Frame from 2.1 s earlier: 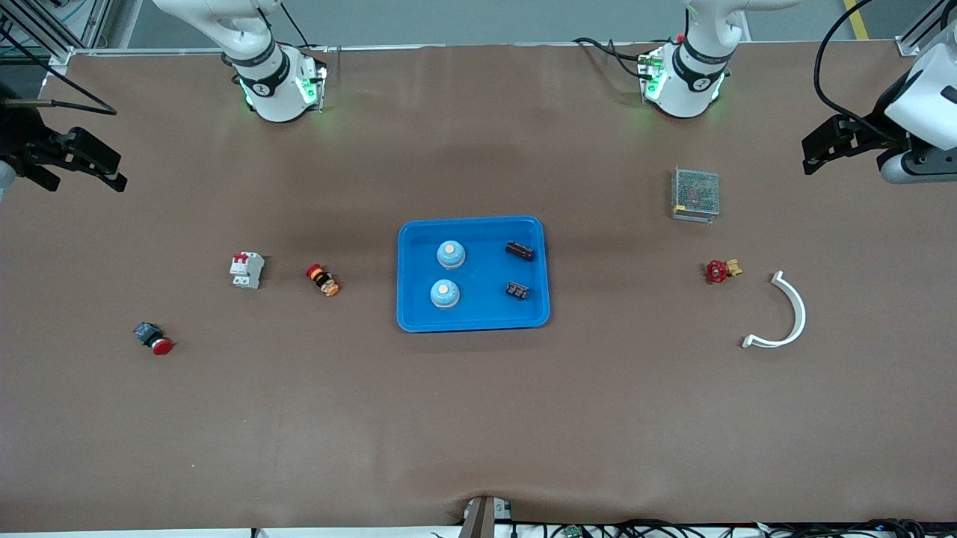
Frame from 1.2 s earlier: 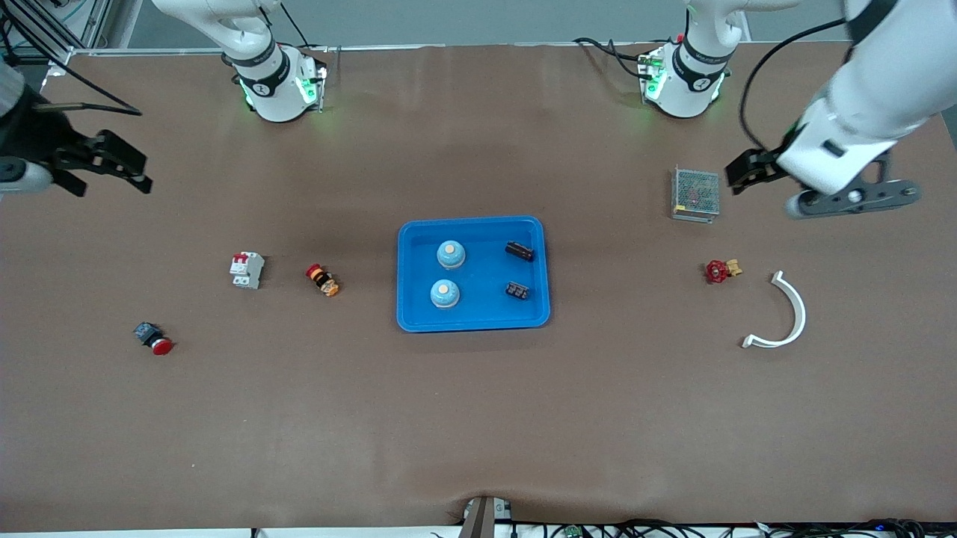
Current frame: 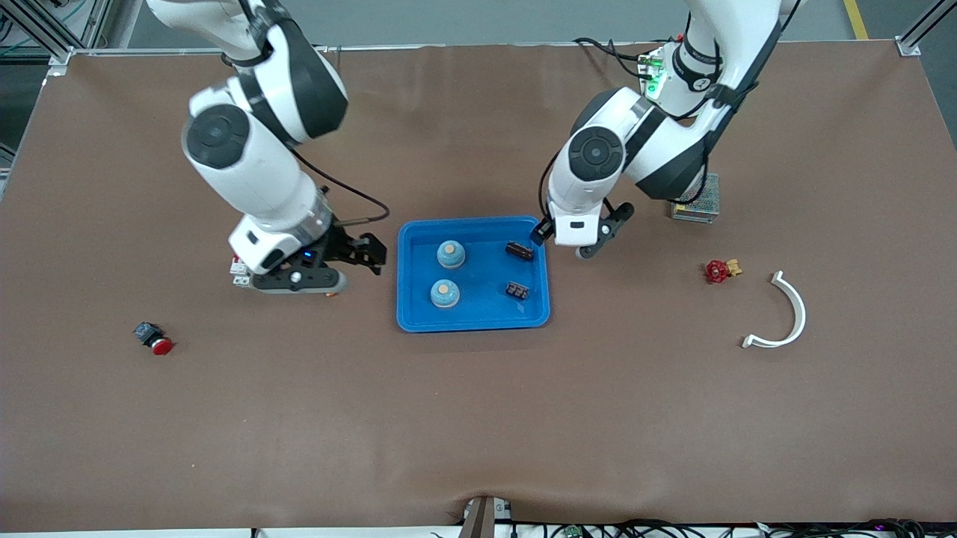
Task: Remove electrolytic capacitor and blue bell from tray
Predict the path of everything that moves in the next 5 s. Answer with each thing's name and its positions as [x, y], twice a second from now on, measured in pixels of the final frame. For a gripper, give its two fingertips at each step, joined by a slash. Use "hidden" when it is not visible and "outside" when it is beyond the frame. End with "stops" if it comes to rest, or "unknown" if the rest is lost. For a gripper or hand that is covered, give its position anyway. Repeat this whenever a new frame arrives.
dark brown cylindrical capacitor: [520, 251] [520, 251] [520, 251] [522, 255] [526, 261] [556, 270] [618, 281] [656, 276] [671, 264] [679, 256] [682, 252]
robot's left gripper: [544, 236]/[572, 207] [525, 254]/[542, 224] [517, 260]/[529, 234] [517, 259]/[523, 245] [519, 266]/[524, 256] [560, 273]/[566, 262] [621, 283]/[627, 272] [657, 269]/[663, 258] [666, 260]/[672, 249] [684, 262]/[688, 252] [682, 258]/[687, 248]
robot's right gripper: [325, 271]/[375, 269] [373, 289]/[418, 286] [385, 297]/[427, 296] [407, 294]/[448, 294] [412, 294]/[452, 293] [421, 295]/[459, 294] [422, 294]/[460, 293] [424, 292]/[462, 290] [426, 290]/[464, 287] stops

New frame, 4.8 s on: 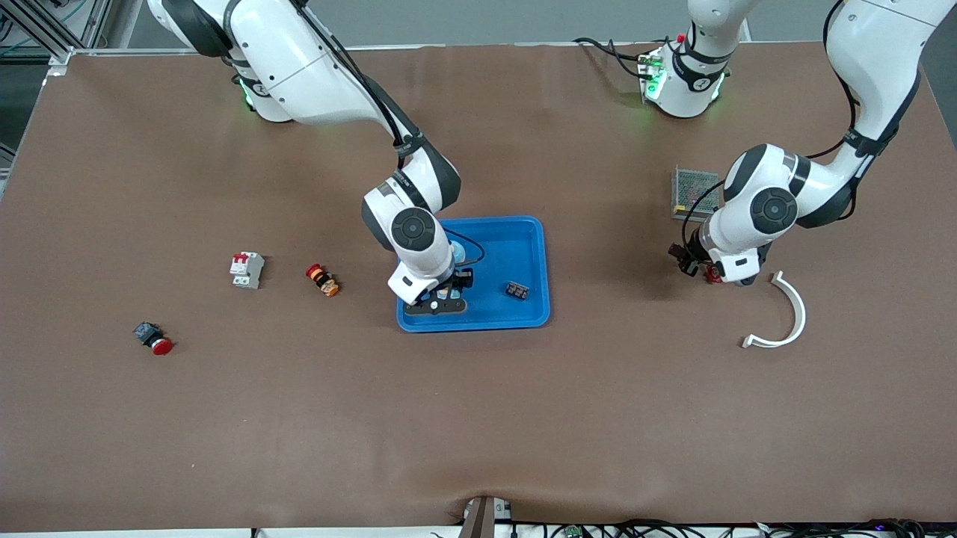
blue bell: [444, 293] [444, 294] [427, 310] [357, 328] [276, 334] [208, 332] [175, 316] [175, 307] [180, 301] [189, 300] [194, 300]
robot's left gripper: [682, 260]/[687, 249] [681, 264]/[690, 244] [684, 284]/[701, 250] [665, 294]/[686, 260] [638, 297]/[659, 262] [609, 302]/[626, 266] [584, 302]/[597, 264] [562, 298]/[573, 259] [543, 298]/[551, 261] [518, 297]/[525, 262] [511, 298]/[516, 268]
robot's right gripper: [433, 290]/[459, 289] [432, 295]/[458, 293] [410, 302]/[439, 300] [337, 328]/[367, 317] [254, 347]/[281, 326] [189, 341]/[213, 316] [156, 324]/[177, 299] [154, 316]/[173, 293] [165, 310]/[184, 288] [174, 308]/[192, 286] [181, 309]/[198, 288]

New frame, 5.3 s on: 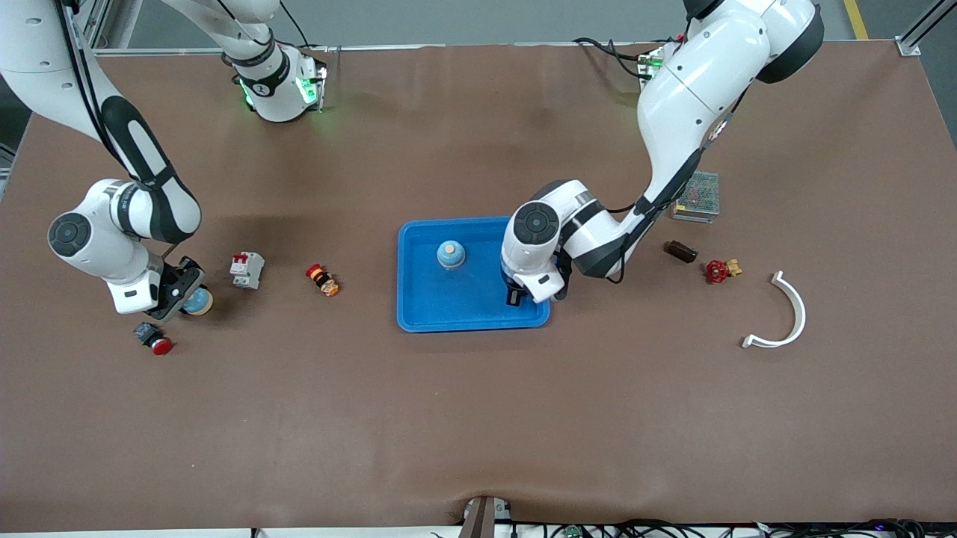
black capacitor with grey markings: [517, 290] [543, 300] [606, 312] [669, 317] [697, 313] [725, 310] [742, 305] stops
robot's left gripper: [512, 294]/[514, 279] [528, 301]/[531, 287] [600, 307]/[606, 293] [690, 309]/[698, 296] [734, 300]/[743, 289] [736, 303]/[745, 293] [728, 320]/[751, 295] [720, 342]/[753, 316] [746, 338]/[790, 316] [740, 325]/[790, 304] [761, 269]/[817, 253]
robot's right gripper: [182, 309]/[200, 288] [177, 312]/[201, 283] [170, 313]/[196, 281] [134, 321]/[167, 287] [191, 314]/[235, 287] [277, 289]/[326, 273] [364, 255]/[413, 248] [414, 241]/[460, 238] [440, 234]/[482, 231] [442, 238]/[482, 234] [436, 244]/[475, 240]

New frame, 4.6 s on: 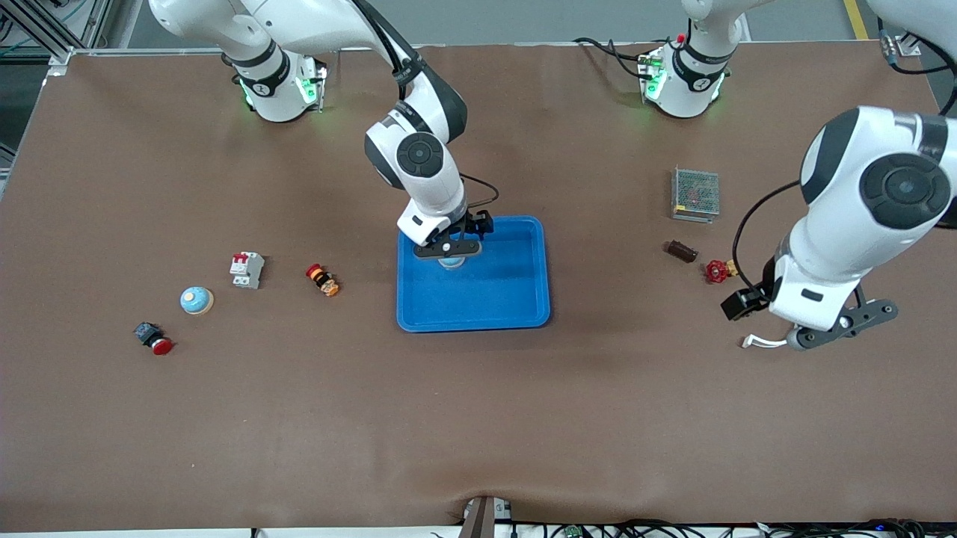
blue bell: [450, 254] [450, 254] hidden hidden hidden hidden hidden hidden hidden hidden [283, 305]
robot's left gripper: [737, 316]/[787, 296] [772, 251]/[831, 236] [804, 204]/[868, 193] [814, 171]/[882, 164] [816, 166]/[884, 162] [816, 168]/[884, 164] [816, 170]/[883, 166] stops
robot's right gripper: [441, 239]/[480, 236] [435, 245]/[474, 241] [433, 252]/[470, 248] [431, 256]/[468, 252] [432, 257]/[468, 253] [434, 258]/[468, 254] [440, 259]/[465, 256] [435, 259]/[462, 257] [412, 258]/[443, 255] [323, 284]/[355, 273] [272, 302]/[303, 285]

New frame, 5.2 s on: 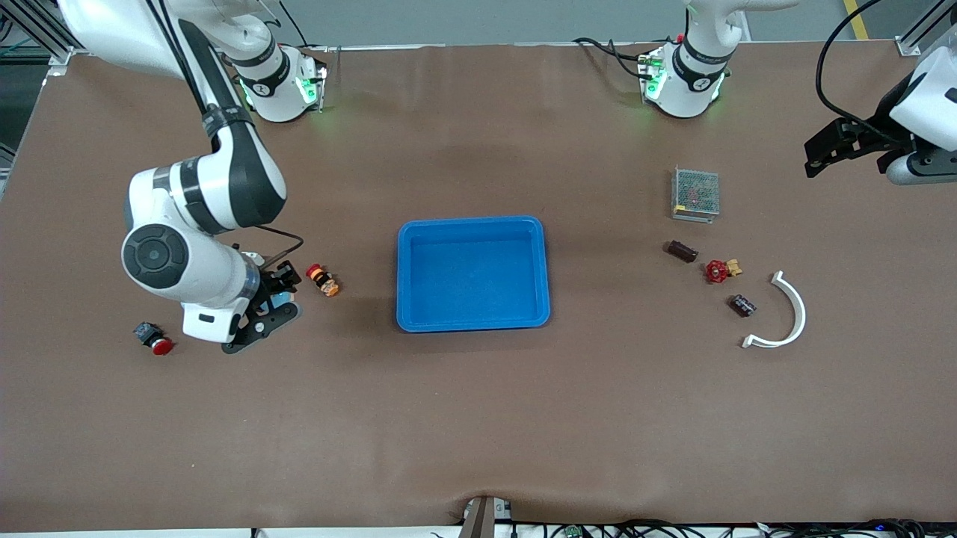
robot's right gripper: [262, 306]/[291, 288] [260, 315]/[286, 297] [245, 321]/[270, 303] [255, 320]/[278, 302] [262, 322]/[285, 305] [267, 323]/[289, 306] [263, 326]/[292, 303] [255, 328]/[288, 303] [232, 297]/[273, 276] [191, 236]/[241, 217] [138, 183]/[196, 169]

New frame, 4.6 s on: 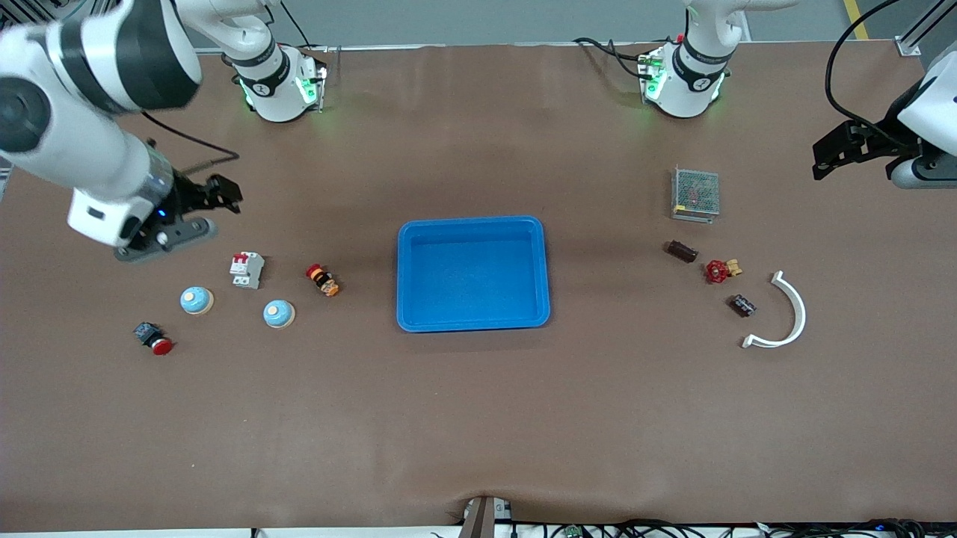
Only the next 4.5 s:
robot's left gripper: [817, 176]/[884, 175] [817, 175]/[884, 174] [829, 175]/[896, 173] stops
robot's right gripper: [186, 229]/[236, 211] [132, 181]/[190, 168] [57, 176]/[122, 170] [39, 186]/[106, 180] [42, 193]/[109, 187] [42, 202]/[109, 195] [35, 201]/[102, 195] [25, 200]/[93, 195] [20, 200]/[89, 196] [25, 208]/[91, 212]

